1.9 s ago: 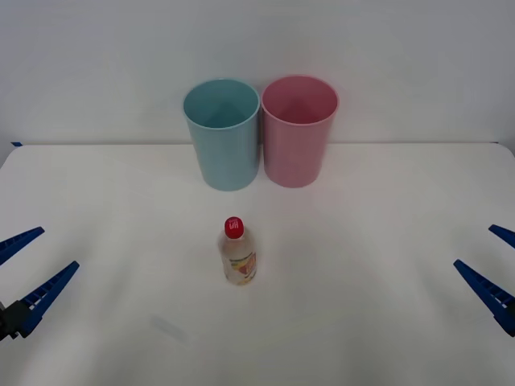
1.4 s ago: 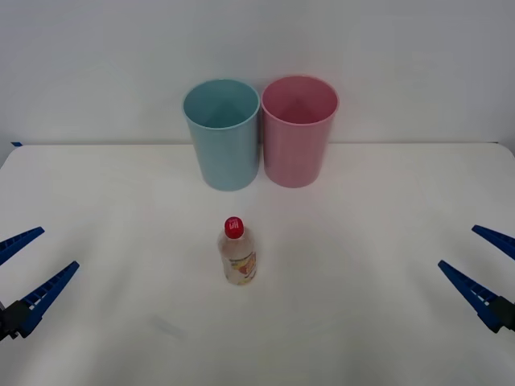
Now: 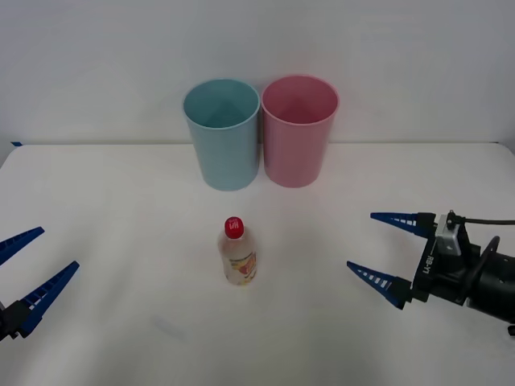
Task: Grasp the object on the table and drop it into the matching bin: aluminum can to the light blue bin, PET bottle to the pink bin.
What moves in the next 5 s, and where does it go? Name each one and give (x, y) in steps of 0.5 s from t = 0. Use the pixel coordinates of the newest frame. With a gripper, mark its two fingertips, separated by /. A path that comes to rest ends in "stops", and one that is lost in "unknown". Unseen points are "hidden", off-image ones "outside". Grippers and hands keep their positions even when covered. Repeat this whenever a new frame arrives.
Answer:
clear PET bottle with red cap: (237, 253) (237, 253) (237, 253) (237, 253) (237, 253) (237, 252) (237, 251) (239, 250) (262, 249) (287, 239) (316, 207)
robot's right gripper: (352, 263)/(374, 219) (320, 271)/(340, 226) (288, 276)/(308, 229) (262, 278)/(282, 231) (234, 278)/(254, 232) (217, 273)/(237, 228) (221, 266)/(235, 235) (226, 255)/(231, 244) (244, 253)/(249, 241) (269, 244)/(276, 232) (298, 207)/(306, 195)

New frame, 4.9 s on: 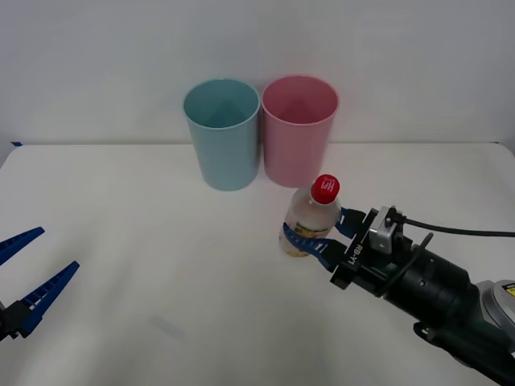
clear PET bottle with red cap: (310, 219) (334, 174) (354, 122) (385, 82) (384, 64) (377, 50) (352, 47) (326, 43) (310, 49) (290, 101) (291, 135)
robot's right gripper: (290, 218)/(298, 207) (313, 173)/(322, 162) (333, 120)/(343, 110) (365, 80)/(377, 72) (366, 60)/(376, 52) (361, 49)/(370, 41) (332, 39)/(341, 32) (301, 39)/(309, 32) (294, 44)/(310, 31) (282, 54)/(315, 25) (276, 73)/(308, 39)

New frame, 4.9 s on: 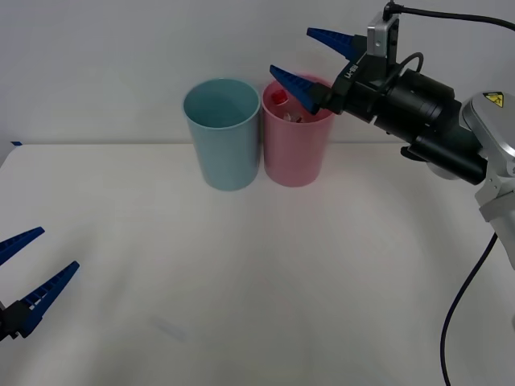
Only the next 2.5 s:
robot's right gripper: (276, 69)/(308, 36) (295, 112)/(326, 73) (345, 167)/(378, 119) (395, 221)/(428, 172) (426, 262)/(453, 211) (442, 290)/(471, 241)

